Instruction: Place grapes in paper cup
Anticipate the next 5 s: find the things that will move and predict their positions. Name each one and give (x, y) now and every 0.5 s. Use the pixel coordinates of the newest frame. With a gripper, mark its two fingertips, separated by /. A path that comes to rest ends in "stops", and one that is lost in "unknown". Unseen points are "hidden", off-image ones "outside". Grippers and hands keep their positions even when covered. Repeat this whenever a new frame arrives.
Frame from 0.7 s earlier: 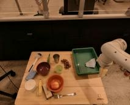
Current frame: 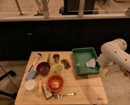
robot's right gripper: (101, 76)/(97, 62) (101, 76)/(97, 62) (101, 76)/(97, 62) (94, 76)/(90, 61) (90, 75)/(85, 61) (83, 73)/(79, 59) (79, 72)/(75, 58) (76, 70)/(73, 57) (73, 69)/(71, 56) (72, 67)/(69, 55) (71, 66)/(69, 54)

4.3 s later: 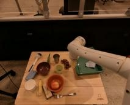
robot's right gripper: (73, 68)/(70, 55) (71, 66)/(69, 54) (70, 65)/(68, 53) (70, 64)/(68, 53) (69, 64)/(68, 53) (69, 65)/(68, 54) (69, 65)/(67, 54) (69, 66)/(67, 55) (69, 67)/(67, 56) (69, 67)/(67, 57) (70, 68)/(68, 58)

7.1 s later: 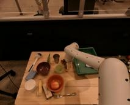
robot's right gripper: (67, 69)/(64, 59) (67, 68)/(65, 62) (67, 65)/(66, 64) (66, 64)/(66, 64) (66, 64)/(65, 63) (66, 65)/(65, 62) (66, 66)/(65, 61) (67, 67)/(64, 59) (68, 68)/(64, 58) (67, 66)/(65, 59) (68, 66)/(65, 58)

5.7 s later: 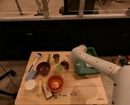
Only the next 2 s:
robot's right gripper: (69, 68)/(65, 56) (68, 65)/(66, 59) (65, 65)/(65, 64) (65, 63)/(64, 62) (64, 61)/(64, 60)

